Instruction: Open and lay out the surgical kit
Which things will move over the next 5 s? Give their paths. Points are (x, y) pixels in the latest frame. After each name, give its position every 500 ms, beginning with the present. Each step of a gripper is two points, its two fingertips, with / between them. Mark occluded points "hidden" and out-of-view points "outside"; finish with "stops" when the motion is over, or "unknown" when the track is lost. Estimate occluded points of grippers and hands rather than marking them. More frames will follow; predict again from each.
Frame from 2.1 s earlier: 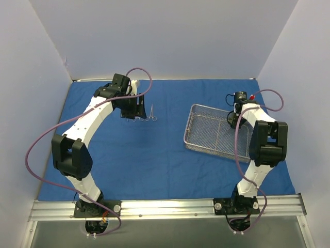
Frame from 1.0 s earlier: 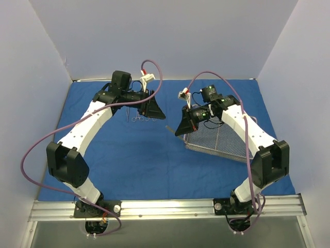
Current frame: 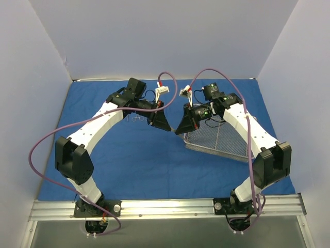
steel tweezers: (177, 134) (167, 113) (167, 98) hidden hidden hidden (181, 99) hidden hidden hidden (153, 100)
left gripper: (170, 131)/(172, 130) (164, 115)/(165, 114) (165, 100)/(166, 98) (164, 105)/(168, 99) (164, 116)/(174, 103) (164, 120)/(178, 102) (170, 113)/(182, 95) (177, 115)/(188, 101) (180, 109)/(186, 101) (174, 104)/(176, 101) (151, 104)/(153, 103)
right gripper: (175, 133)/(176, 134) (181, 111)/(195, 115) (179, 84)/(189, 98) (176, 87)/(178, 100) (177, 93)/(179, 99) (180, 95)/(181, 97) (182, 96)/(183, 98) (184, 99)/(185, 101) (184, 99)/(185, 101) (185, 95)/(189, 100) (189, 85)/(201, 98)

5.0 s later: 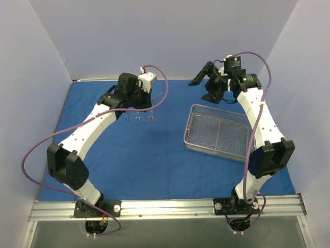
steel tweezers: (153, 100) (173, 94) (173, 93) (173, 93) (173, 101) (162, 94) (121, 104) (116, 112) stops
left gripper: (150, 104)/(152, 103) (170, 104)/(171, 102) (176, 100)/(177, 99) (176, 100)/(177, 98) (175, 102)/(176, 100) (162, 96)/(163, 94) (120, 106)/(122, 106) (115, 113)/(117, 113) stops
right gripper: (189, 84)/(202, 98) (183, 85)/(190, 90) (181, 84)/(183, 85) (180, 83)/(181, 85) (178, 90)/(179, 92) (189, 86)/(197, 91) (209, 99)/(221, 106) (214, 101)/(226, 108) stops

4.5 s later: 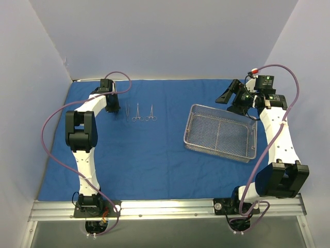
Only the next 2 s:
left gripper: (116, 112)/(118, 112) (115, 114)/(119, 113) (112, 109)/(120, 106) (117, 111)/(126, 107) (125, 118)/(131, 113)
right gripper: (216, 102)/(227, 110) (216, 102)/(227, 110) (210, 106)/(224, 115) (207, 117)/(221, 124) (207, 126)/(222, 131)

